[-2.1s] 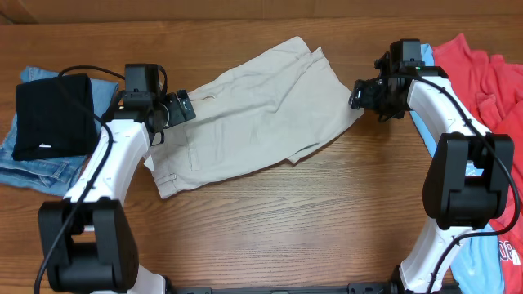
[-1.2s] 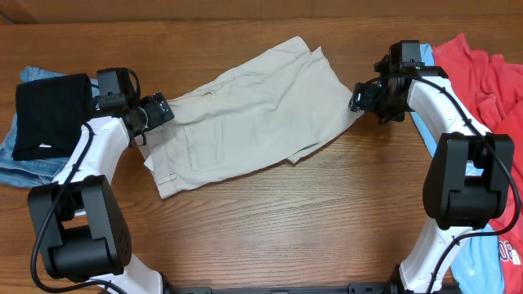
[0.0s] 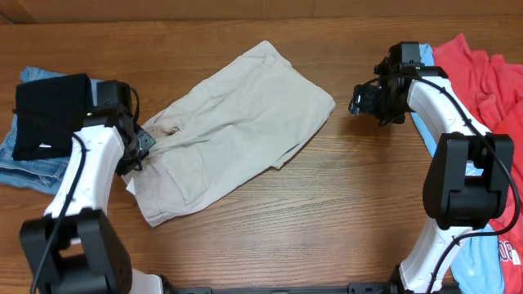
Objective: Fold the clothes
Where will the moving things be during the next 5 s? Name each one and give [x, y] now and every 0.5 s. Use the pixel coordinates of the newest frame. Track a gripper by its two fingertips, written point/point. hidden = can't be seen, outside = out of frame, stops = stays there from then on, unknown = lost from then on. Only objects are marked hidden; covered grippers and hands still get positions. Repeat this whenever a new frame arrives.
beige shorts: [231, 134] [227, 135] [222, 136] [222, 136] [221, 134] [234, 133] [234, 132] [238, 133] [253, 139] [264, 143] [267, 144]
robot's left gripper: [133, 161]/[135, 159] [108, 180]/[125, 162] [108, 181]/[130, 159] [110, 181]/[135, 157] [112, 164]/[139, 140] [150, 168]/[178, 147] [160, 180]/[188, 160] [161, 183]/[189, 162] [162, 167]/[187, 148] [167, 152]/[191, 134] [167, 156]/[192, 137]
robot's right gripper: [350, 108]/[379, 115] [344, 111]/[373, 116] [320, 116]/[346, 118] [298, 113]/[311, 112] [325, 117]/[325, 117] [326, 106]/[328, 106] [321, 79]/[341, 79] [308, 94]/[329, 92] [326, 114]/[326, 114] [355, 137]/[359, 138] [344, 97]/[360, 98]

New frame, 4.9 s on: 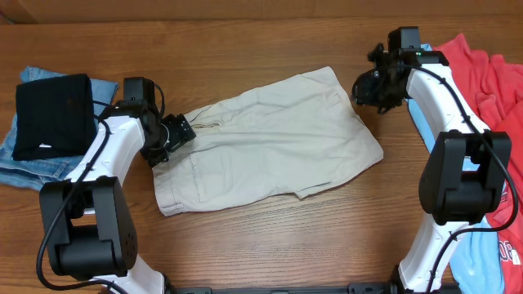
beige shorts: [267, 144] [267, 144] [269, 142] [274, 137] [277, 135] [273, 136] [269, 138] [268, 137] [264, 136] [259, 135] [254, 134]
robot's left gripper: [167, 155]/[192, 136] [167, 157]/[192, 138] [167, 158]/[192, 139] [167, 158]/[192, 139] [163, 156]/[187, 138] [160, 159]/[183, 139] [172, 117]/[200, 104] [240, 113]/[269, 118] [221, 113]/[249, 109] [214, 111]/[241, 106] [200, 87]/[226, 78]
robot's right gripper: [351, 99]/[367, 101] [322, 98]/[339, 97] [329, 105]/[330, 104] [344, 60]/[345, 60] [344, 53]/[345, 53] [336, 83]/[342, 83] [361, 68]/[379, 70] [346, 122]/[363, 126] [345, 146]/[361, 149] [342, 154]/[356, 158] [340, 151]/[354, 155]

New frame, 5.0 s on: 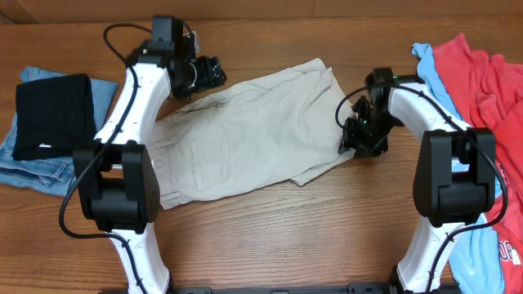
beige shorts: [254, 134] [251, 131] [249, 127] [248, 126] stops
robot's left gripper: [200, 87]/[226, 78] [200, 154]/[229, 147] [184, 144]/[214, 135] [178, 129]/[209, 119] [180, 134]/[211, 123] [179, 135]/[211, 124] [177, 136]/[209, 125] [175, 126]/[204, 109] [199, 93]/[232, 94] [209, 103]/[239, 105] [203, 103]/[233, 100]
robot's right gripper: [340, 151]/[354, 155] [348, 93]/[367, 96] [350, 139]/[367, 142] [338, 129]/[361, 133] [319, 97]/[341, 98] [321, 92]/[322, 92] [326, 57]/[326, 57] [324, 86]/[337, 86] [329, 119]/[344, 121] [334, 145]/[341, 145] [342, 152]/[352, 153]

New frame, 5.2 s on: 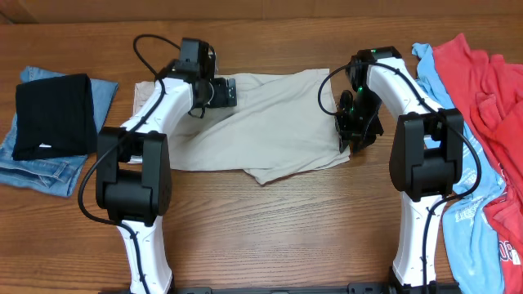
beige shorts: [245, 123] [245, 123] [245, 123] [244, 123] [243, 123] [242, 123] [242, 123] [241, 123] [241, 123] [232, 120] [226, 118]
robot's left gripper: [203, 98]/[234, 95] [223, 91]/[245, 103] [228, 97]/[241, 105] [223, 75]/[224, 76] [200, 81]/[218, 88] [146, 86]/[172, 88] [142, 87]/[163, 87] [140, 88]/[163, 87] [147, 92]/[162, 91] [144, 90]/[148, 89] [129, 93]/[134, 91]

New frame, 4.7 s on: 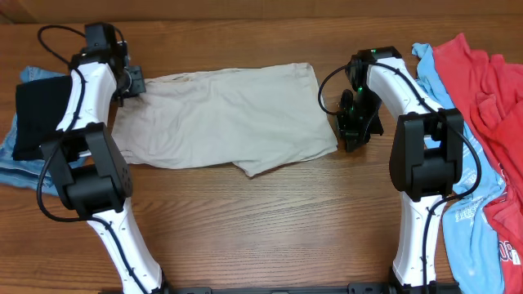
beige shorts: [226, 118] [226, 118] [226, 118] [226, 118] [225, 119] [224, 120] [224, 120] [229, 123] [270, 125] [264, 121] [259, 116]
robot's left gripper: [131, 91]/[135, 90] [129, 93]/[135, 92] [129, 95]/[135, 93] [128, 95]/[135, 93] [116, 94]/[131, 90] [128, 113]/[148, 108] [139, 133]/[161, 125] [145, 137]/[167, 130] [143, 134]/[176, 123] [161, 132]/[190, 121] [185, 136]/[187, 135]
robot's right gripper: [348, 152]/[348, 152] [332, 146]/[344, 147] [330, 125]/[342, 127] [327, 144]/[328, 144] [332, 148]/[332, 148] [323, 117]/[351, 119] [312, 129]/[335, 130] [327, 145]/[327, 145] [367, 144]/[367, 145] stops

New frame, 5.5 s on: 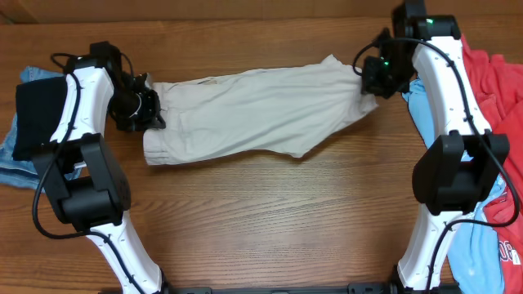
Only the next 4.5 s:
beige shorts: [254, 112] [246, 118] [235, 121] [225, 120] [218, 127] [219, 136] [223, 139] [195, 123] [208, 126] [220, 129]
robot's left gripper: [160, 127]/[162, 126] [147, 129]/[149, 129] [143, 127]/[144, 127] [136, 116]/[138, 116] [141, 112]/[142, 112] [167, 106]/[168, 105] [168, 122]/[169, 122] [139, 99]/[140, 99] [148, 94]/[150, 93] [189, 105]/[190, 105]
robot's right gripper: [362, 92]/[365, 93] [370, 108]/[384, 110] [322, 87]/[324, 87] [233, 114]/[234, 114] [225, 139]/[226, 139] [202, 151]/[206, 149] [214, 137]/[219, 135] [209, 124]/[215, 122] [284, 102]/[294, 104] [304, 112]/[316, 114]

